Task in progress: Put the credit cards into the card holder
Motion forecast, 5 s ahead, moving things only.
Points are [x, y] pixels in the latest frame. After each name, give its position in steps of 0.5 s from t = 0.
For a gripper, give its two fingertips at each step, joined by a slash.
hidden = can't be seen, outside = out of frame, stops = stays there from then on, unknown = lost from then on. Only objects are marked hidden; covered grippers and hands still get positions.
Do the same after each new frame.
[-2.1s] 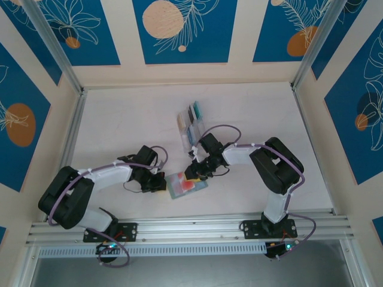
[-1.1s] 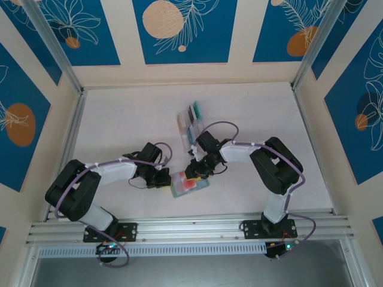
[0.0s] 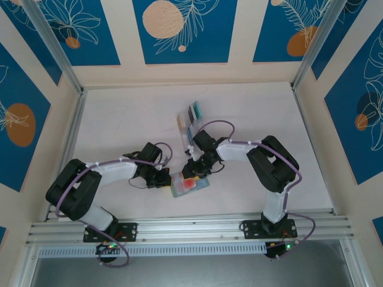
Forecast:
robot's right gripper: [184, 179]/[189, 179] [187, 178]/[192, 178] [189, 178]/[194, 178] [188, 177]/[190, 177] [184, 180]/[187, 180] [183, 181]/[187, 180] [183, 178]/[190, 177] [188, 172]/[197, 170] [195, 168]/[201, 166] [194, 172]/[200, 169] [195, 174]/[200, 171]

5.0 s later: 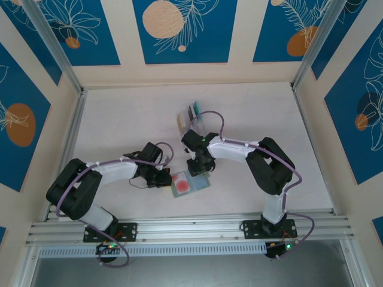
robot's left gripper: [172, 185]/[172, 185] [172, 185]/[172, 185] [172, 185]/[172, 185] [172, 185]/[172, 185] [170, 185]/[170, 185] [160, 172]/[160, 172] [160, 158]/[161, 158] [169, 144]/[169, 144] [176, 145]/[177, 145] [182, 146]/[182, 146] [184, 147]/[185, 146]
robot's right gripper: [195, 174]/[200, 171] [197, 173]/[197, 173] [191, 174]/[191, 174] [176, 175]/[181, 175] [171, 175]/[179, 176] [178, 155]/[184, 155] [189, 127]/[195, 127] [189, 133]/[196, 132] [187, 135]/[193, 134] stops

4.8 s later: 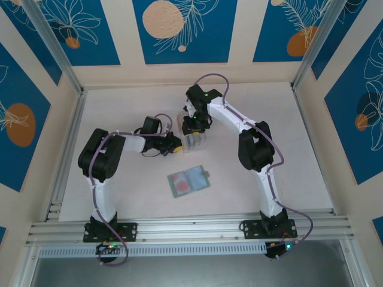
blue credit card: [193, 133] [193, 133] [194, 132] [195, 131] [198, 131] [201, 132] [197, 160] [192, 173] [189, 177] [189, 180] [189, 184]
robot's left gripper: [184, 147]/[184, 146] [184, 147]/[185, 147] [184, 147]/[185, 147] [184, 147]/[185, 147] [181, 144]/[181, 144] [173, 155]/[173, 155] [179, 178]/[180, 178] [175, 183]/[176, 183] stops
robot's right gripper: [186, 135]/[192, 134] [188, 133]/[191, 133] [190, 133]/[191, 133] [190, 129]/[191, 129] [197, 126]/[197, 126] [204, 125]/[204, 125] [201, 162]/[201, 162] [196, 170]/[196, 170] [194, 175]/[194, 175] [194, 178]/[194, 178] [195, 181]/[195, 181]

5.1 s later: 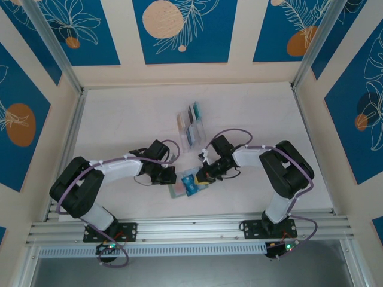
blue credit card: [190, 185] [192, 188] [189, 185] [185, 182] [183, 182] stops
robot's left gripper: [175, 183]/[175, 183] [175, 183]/[175, 183] [175, 183]/[175, 183] [175, 183]/[175, 183] [171, 182]/[171, 182] [167, 189]/[167, 189] [169, 189]/[169, 189] stops
robot's right gripper: [196, 183]/[196, 183] [198, 186]/[198, 186] [195, 183]/[195, 183] [191, 179]/[191, 179] [189, 179]/[189, 179] [189, 180]/[189, 180] [184, 182]/[184, 182] [184, 177]/[189, 177] [191, 170]/[196, 168] [192, 174]/[199, 171] [195, 173]/[195, 173]

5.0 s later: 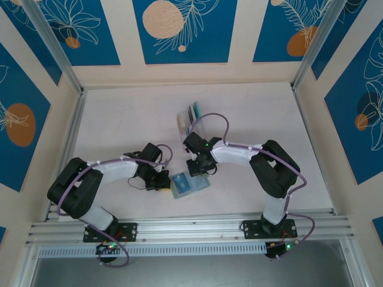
green card holder with clear sleeves: [189, 183] [191, 184] [194, 185] [196, 185] stops
blue credit card: [181, 184] [183, 184] [186, 185] [188, 185] stops
robot's left gripper: [170, 189]/[170, 189] [171, 189]/[171, 189] [175, 188]/[175, 188] [176, 187]/[176, 187] [177, 187]/[177, 187] [178, 187]/[178, 187] [172, 166]/[172, 166] [179, 148]/[179, 148] [182, 148]/[182, 148] stops
robot's right gripper: [195, 173]/[195, 173] [194, 174]/[194, 174] [187, 176]/[187, 176] [186, 184]/[194, 184] [190, 187]/[197, 186] [181, 185]/[185, 184] [189, 146]/[198, 145] [188, 135]/[196, 134] [187, 134]/[194, 133] [185, 136]/[191, 135] [185, 135]/[191, 135]

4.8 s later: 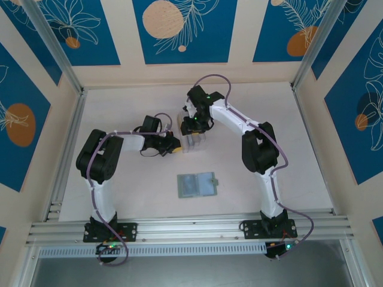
robot's left gripper: [182, 147]/[182, 147] [182, 147]/[182, 147] [183, 147]/[183, 147] [183, 147]/[183, 147] [183, 147]/[183, 147] [183, 139]/[183, 139] [188, 136]/[188, 136] stops
robot's right gripper: [184, 135]/[191, 134] [186, 135]/[191, 134] [187, 134]/[190, 134] [188, 133]/[190, 133] [191, 130]/[192, 130] [191, 132]/[191, 132] [191, 134]/[192, 134] [190, 133]/[192, 133] [191, 132]/[191, 132] [191, 133]/[191, 133] [193, 135]/[193, 135]

